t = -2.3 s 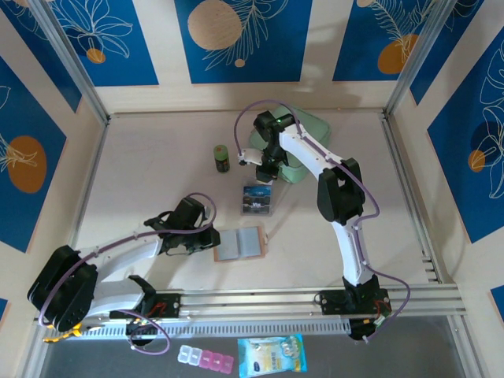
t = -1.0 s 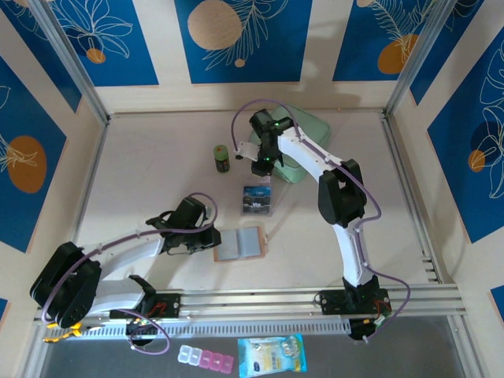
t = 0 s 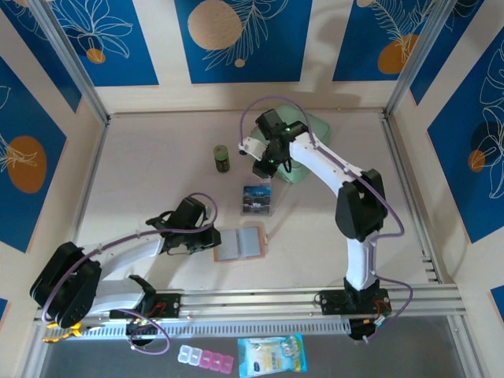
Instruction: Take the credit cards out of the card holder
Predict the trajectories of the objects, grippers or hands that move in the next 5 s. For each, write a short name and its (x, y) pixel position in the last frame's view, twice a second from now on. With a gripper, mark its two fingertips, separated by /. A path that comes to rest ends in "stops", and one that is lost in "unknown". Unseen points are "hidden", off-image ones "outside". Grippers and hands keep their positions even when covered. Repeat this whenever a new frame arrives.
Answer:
robot's left gripper: (217, 242)/(219, 242) (213, 244)/(215, 243) (214, 246)/(214, 246) (214, 249)/(214, 248) (214, 248)/(215, 248) (215, 248)/(215, 248) (214, 245)/(215, 245) (222, 238)/(227, 236) (223, 243)/(229, 240) (228, 241)/(231, 239) (231, 237)/(235, 235)
robot's right gripper: (259, 173)/(261, 169) (238, 208)/(241, 206) (232, 232)/(235, 232) (225, 240)/(233, 240) (228, 244)/(236, 244) (234, 243)/(241, 243) (236, 243)/(242, 244) (236, 242)/(242, 244) (237, 241)/(243, 243) (237, 241)/(242, 243) (241, 233)/(248, 235)

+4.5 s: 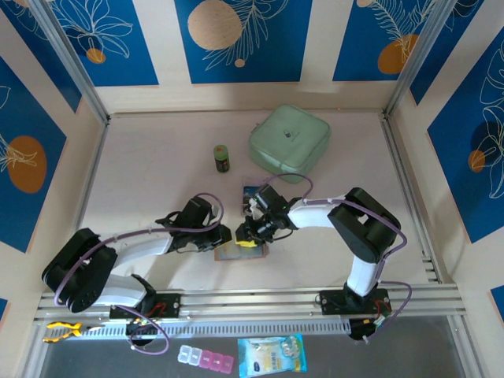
robot's left gripper: (228, 241)/(231, 239) (231, 237)/(235, 235) (244, 236)/(248, 235) (253, 233)/(260, 231) (240, 231)/(247, 228) (224, 239)/(226, 238) (220, 244)/(220, 244) stops
robot's right gripper: (237, 241)/(243, 243) (242, 232)/(248, 234) (254, 225)/(260, 227) (260, 227)/(266, 229) (254, 232)/(260, 234) (237, 235)/(243, 237) (233, 240)/(238, 241) (233, 242)/(238, 243) stops

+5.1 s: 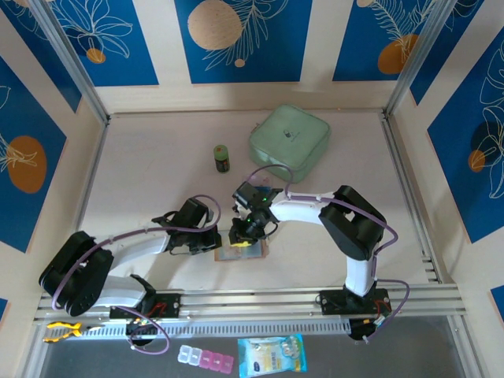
white patterned credit card: (232, 244) (233, 244) (233, 244) (233, 244) (234, 244) (234, 243) (235, 243) (234, 243) (235, 243) (242, 244) (245, 243)
robot's right gripper: (234, 244)/(239, 244) (236, 244)/(241, 244) (235, 240)/(241, 240) (238, 242)/(244, 242) (239, 243)/(245, 243) (239, 242)/(245, 243) (237, 242)/(243, 243) (238, 241)/(242, 242) (240, 240)/(242, 241) (248, 241)/(249, 241) (253, 239)/(254, 239)

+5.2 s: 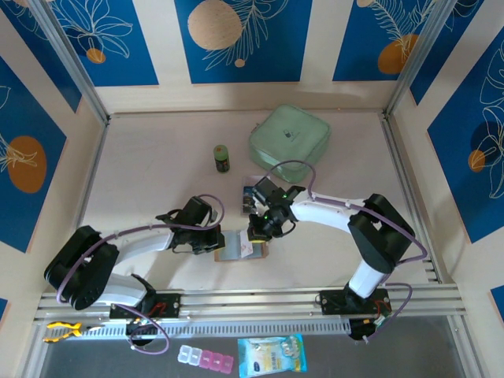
white patterned credit card: (247, 243) (245, 243) (247, 242) (254, 229) (265, 217) (262, 179) (261, 179) (260, 179) stops
robot's left gripper: (223, 246)/(223, 246) (228, 247)/(228, 247) (220, 247)/(220, 247) (219, 243)/(219, 243) (216, 239)/(216, 239) (212, 239)/(213, 239) (209, 239)/(210, 238) (208, 239)/(210, 239) (194, 236)/(212, 232) (167, 218)/(194, 213) (136, 199)/(164, 193)
robot's right gripper: (252, 240)/(253, 240) (249, 240)/(251, 240) (252, 239)/(254, 239) (258, 227)/(259, 227) (269, 215)/(270, 214) (268, 177)/(268, 177) (266, 172)/(266, 172) (266, 176)/(267, 172) (272, 179)/(276, 169) (292, 191)/(313, 175) (325, 186)/(351, 187)

